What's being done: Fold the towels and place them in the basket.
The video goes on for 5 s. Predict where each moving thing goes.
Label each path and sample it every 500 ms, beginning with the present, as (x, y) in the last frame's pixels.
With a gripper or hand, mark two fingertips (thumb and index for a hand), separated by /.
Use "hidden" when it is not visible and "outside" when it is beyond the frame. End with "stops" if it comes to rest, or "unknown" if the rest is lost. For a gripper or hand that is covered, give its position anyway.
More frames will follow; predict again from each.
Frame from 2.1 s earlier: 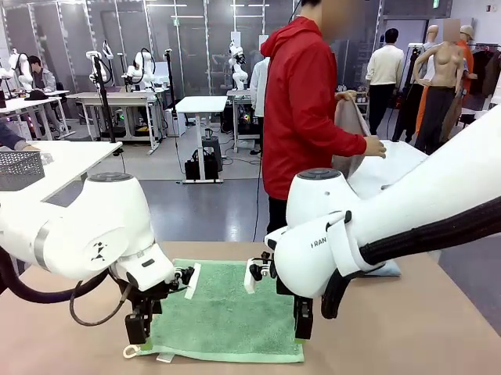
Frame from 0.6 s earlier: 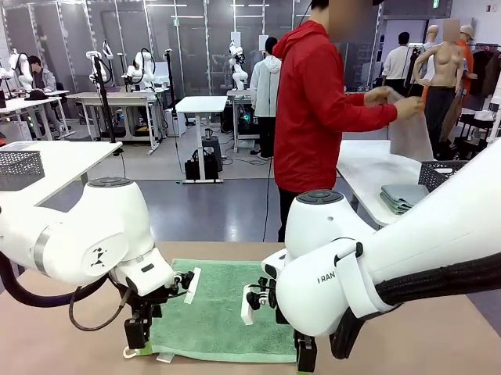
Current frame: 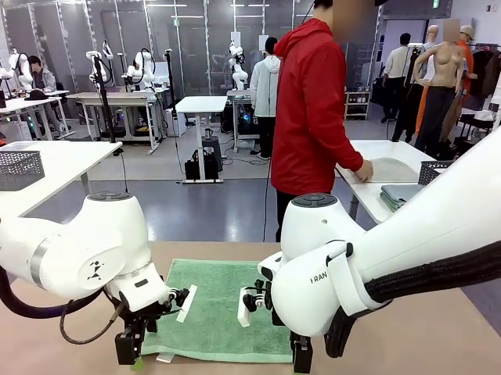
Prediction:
green towel: (227, 310) (227, 310) (227, 310) (227, 310) (227, 310) (227, 310) (228, 311) (228, 311) (227, 310) (226, 307) (227, 297)
beige towel: (385, 170) (381, 170) (407, 138) (389, 156) (373, 170) (368, 168) (368, 168) (370, 167) (371, 166) (370, 161) (368, 155)
hand on the left: (370, 170)/(368, 180) (367, 168)/(365, 180) (431, 102)/(434, 109) (393, 138)/(392, 146) (368, 163)/(364, 172) (393, 158)/(391, 166) (400, 165)/(397, 173) (396, 167)/(392, 176) (386, 166)/(381, 175) (375, 163)/(370, 172) (367, 159)/(365, 167)
hand on the right: outside outside (395, 99)/(402, 100) outside outside outside outside outside outside (361, 140)/(365, 145) (369, 134)/(373, 140)
robot's left gripper: (136, 373)/(153, 336) (143, 370)/(156, 337) (144, 366)/(156, 334) (144, 366)/(156, 333) (145, 361)/(154, 336) (148, 353)/(151, 346) (149, 352)/(151, 347) (150, 343)/(151, 341) (150, 342)/(151, 340) (155, 329)/(156, 327) (166, 292)/(167, 290)
robot's right gripper: (295, 343)/outside (294, 349)/outside (295, 352)/(296, 373) (296, 352)/(297, 372) (295, 355)/(296, 369) (295, 359)/(295, 360) (295, 360)/(295, 361) (296, 354)/(296, 355) (296, 352)/(296, 354) (287, 337)/(287, 338) (276, 303)/(276, 304)

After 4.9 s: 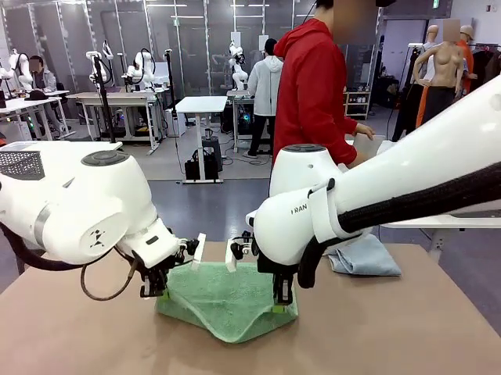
green towel: (227, 298) (229, 291) (229, 286) (229, 281) stops
beige towel: (368, 155) hidden hidden hidden hidden hidden hidden hidden (417, 181) (418, 189) (418, 191)
hand on the left: (367, 159)/(365, 167) outside outside outside outside outside outside outside (422, 183)/(415, 191) (430, 195)/(422, 203) (427, 198)/(420, 206)
robot's left gripper: (165, 297)/(166, 295) (176, 274)/(177, 272) (181, 257)/(182, 255) (180, 257)/(180, 256) (179, 259)/(179, 258) (177, 260)/(177, 255) (180, 259)/(178, 242) (179, 255)/(179, 240) (148, 270)/(154, 254) (148, 269)/(155, 254) (134, 240)/(145, 229)
robot's right gripper: (277, 308)/(277, 309) (275, 276)/(275, 277) (282, 260)/(282, 260) (283, 254)/(283, 254) (285, 254)/(285, 254) (287, 252)/(286, 256) (285, 239)/(281, 252) (291, 244)/(283, 258) (299, 267)/(289, 284) (294, 263)/(267, 261) (294, 260)/(267, 253)

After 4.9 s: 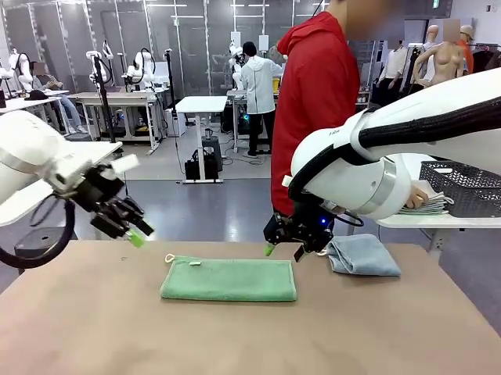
black plastic basket: (465, 188) (465, 188) (465, 188) (463, 184) (460, 180) hidden (397, 159) stops
hand on the right: outside outside outside outside outside (378, 139)/(386, 138) (365, 141)/(372, 141) (369, 141)/(375, 141) stops
robot's left gripper: (143, 247)/(153, 235) (106, 225)/(120, 214) (113, 216)/(125, 206) stops
robot's right gripper: (295, 259)/(267, 252) (294, 260)/(266, 253) (296, 258)/(268, 251) (298, 265)/(270, 258) (298, 266)/(271, 259) (301, 269)/(275, 263) (301, 277)/(275, 272) (299, 279)/(275, 275) (295, 279)/(279, 276) (291, 280)/(282, 278) (289, 278)/(289, 278)

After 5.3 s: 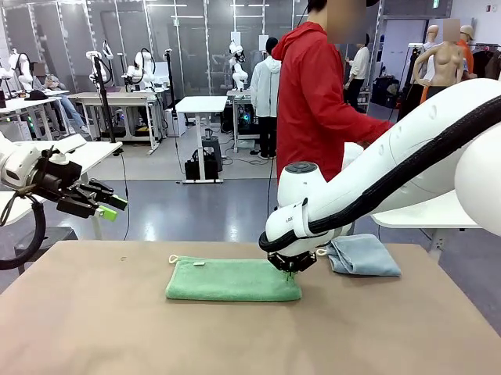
green towel: (233, 280) (250, 280) (251, 279) (241, 281) (228, 282) (222, 280) (221, 282) stops
hand on the left: outside (426, 108)/(431, 115) outside outside outside outside outside outside outside outside (226, 220)/(222, 226)
robot's right gripper: (291, 278)/(290, 278) (306, 275)/(305, 275) (306, 261)/(304, 261) (272, 255)/(270, 255) (240, 253)/(239, 253) (211, 250)/(210, 250) (208, 253)/(207, 253) (208, 257)/(202, 255) (207, 256)/(193, 250) (237, 257)/(220, 252) (276, 254)/(258, 249)

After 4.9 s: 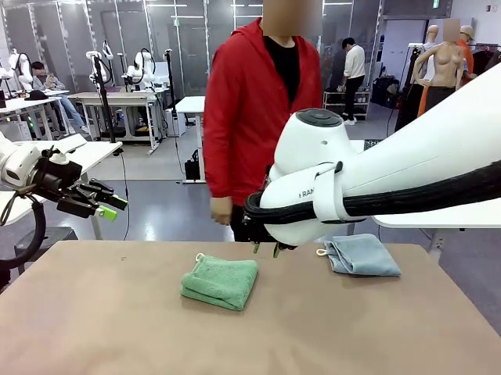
hand on the left: (230, 219)/(226, 225) (213, 222)/(210, 228) (217, 217)/(215, 224) (229, 215)/(226, 222) (234, 214)/(231, 221) stops
robot's right gripper: (274, 254)/(256, 249) (275, 255)/(257, 250) (275, 255)/(257, 250) (271, 257)/(253, 253) (254, 283)/(238, 275) (251, 281)/(236, 272) (254, 284)/(240, 275) (253, 284)/(239, 276) (254, 286)/(240, 278) (248, 285)/(243, 282) (246, 284)/(245, 283)

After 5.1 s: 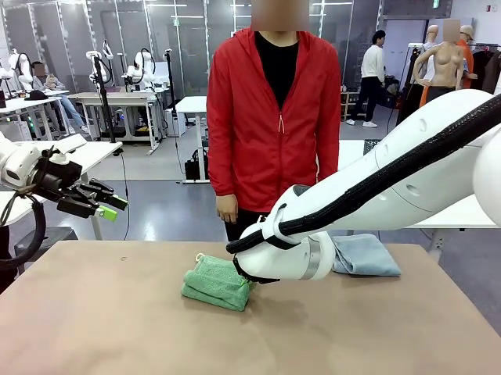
green towel: (219, 284) (219, 284) (255, 262) (290, 240) (326, 219) (329, 223) (333, 227) (338, 230) (344, 232) (353, 234) (357, 240)
hand on the left: (236, 216)/(234, 223) (236, 216)/(233, 223) (234, 217)/(231, 224) (232, 218)/(230, 225) (230, 220)/(228, 227) (227, 221)/(225, 228) (224, 223)/(221, 230) stops
robot's right gripper: (246, 284)/(245, 283) (246, 284)/(245, 283) (258, 246)/(256, 246) (301, 206)/(300, 205) (329, 193)/(327, 193) (333, 195)/(332, 195) (334, 198)/(332, 198) (338, 202)/(337, 202) (341, 206)/(339, 206) (367, 210)/(365, 210) (374, 226)/(373, 226)

